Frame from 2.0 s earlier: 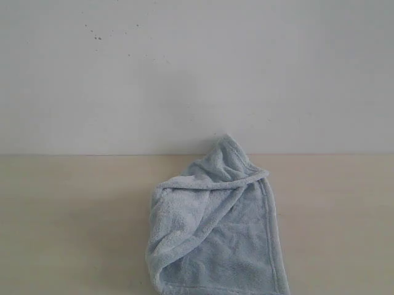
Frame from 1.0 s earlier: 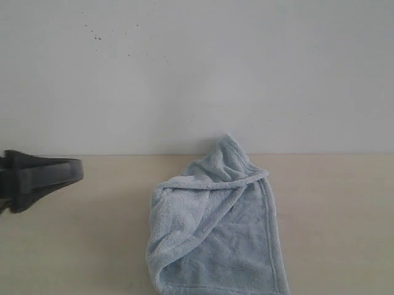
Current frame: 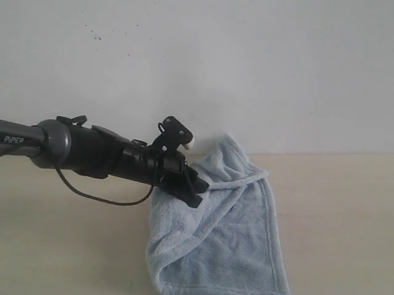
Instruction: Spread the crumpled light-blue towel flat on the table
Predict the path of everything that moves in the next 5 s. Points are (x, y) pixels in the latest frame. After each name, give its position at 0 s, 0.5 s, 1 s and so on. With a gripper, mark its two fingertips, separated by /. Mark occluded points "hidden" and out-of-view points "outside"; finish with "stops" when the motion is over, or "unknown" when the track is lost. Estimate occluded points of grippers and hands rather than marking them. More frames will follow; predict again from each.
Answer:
light-blue towel: (219, 227) (219, 226) (197, 235) (174, 249) (162, 256) (157, 259) (157, 260) (153, 258) (149, 255) (145, 253) (135, 254)
robot's left gripper: (198, 177)/(208, 189) (185, 188)/(187, 190) (173, 165)/(175, 166) (125, 218)/(128, 219) (109, 279)/(134, 287) (167, 220)/(190, 236) (169, 238)/(190, 259) (166, 248)/(168, 250) (152, 185)/(155, 187) (120, 177)/(123, 179) (79, 189)/(82, 191)

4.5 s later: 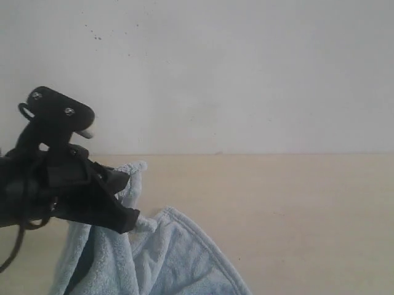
light-blue towel: (145, 253) (135, 254) (124, 256) (119, 256) (118, 256) (118, 256) (118, 258) (118, 259) (142, 250) (166, 242) (118, 251)
robot's left gripper: (120, 177)/(123, 179) (79, 189)/(82, 191) (64, 206)/(67, 208) (69, 209)/(71, 212) (65, 206)/(68, 209) (72, 211)/(75, 213) (72, 211)/(75, 213) (71, 213)/(74, 215) (70, 220)/(73, 222) (66, 218)/(69, 220) (64, 193)/(66, 195)
robot's right gripper: outside outside outside (310, 289)/(319, 270) outside outside outside (102, 294)/(103, 293) (182, 196)/(182, 196) (231, 171)/(232, 171) (230, 115)/(235, 116)

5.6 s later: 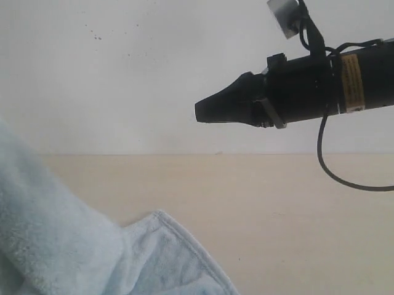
light-blue towel: (81, 240) (80, 251) (101, 250) (149, 267) (149, 267) (149, 267) (149, 267) (152, 267) (164, 266) stops
robot's left gripper: outside outside (18, 106)/(19, 108) outside stops
robot's right gripper: (195, 111)/(203, 112) (206, 199)/(215, 198) (171, 228)/(181, 223) (171, 229)/(181, 223) (164, 222)/(174, 218) (150, 224)/(167, 218) (156, 244)/(172, 237) (173, 241)/(179, 241) (209, 225)/(215, 225) (203, 211)/(208, 212) (160, 225)/(166, 224)

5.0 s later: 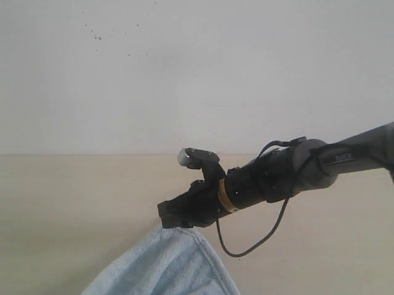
light-blue towel: (167, 266) (167, 266) (167, 266) (173, 265) (184, 262) stops
robot's right gripper: (161, 221)/(167, 221) (165, 227)/(171, 227) (163, 232)/(169, 232) (192, 221)/(196, 223) (238, 202)/(241, 205) (164, 201)/(175, 207) (160, 196)/(160, 196) (158, 196)/(158, 196) (162, 191)/(162, 191) (213, 192)/(214, 192) (218, 182)/(218, 182)

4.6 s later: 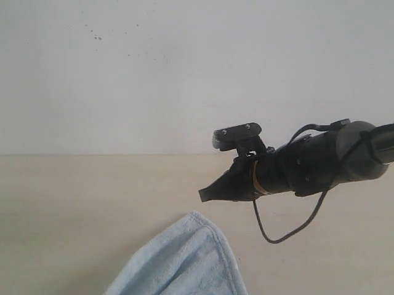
light-blue towel: (184, 262) (184, 262) (183, 262) (196, 264) (230, 266) (269, 269) stops
robot's left gripper: outside outside outside outside outside (15, 222)/(36, 291) (99, 291)/outside outside outside outside outside
robot's right gripper: (221, 188)/(222, 188) (212, 196)/(212, 196) (196, 214)/(196, 214) (203, 222)/(203, 222) (321, 218)/(321, 218) (306, 231)/(306, 231) (300, 222)/(300, 222) (297, 221)/(297, 221) stops

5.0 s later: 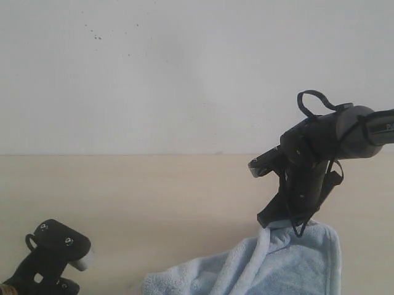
light-blue towel: (269, 268) (269, 268) (269, 267) (260, 265) (262, 264) (271, 264) stops
robot's left gripper: outside outside outside (105, 294)/outside (69, 214)/(76, 219) (61, 259)/(72, 271) outside outside outside outside outside
robot's right gripper: (296, 221)/(296, 221) (293, 224)/(293, 224) (291, 225)/(291, 225) (283, 194)/(284, 194) (307, 215)/(307, 214) (313, 232)/(314, 232) (312, 228)/(312, 227) (317, 218)/(317, 218) (318, 220)/(318, 220) (317, 221)/(318, 220) (317, 223)/(317, 223)

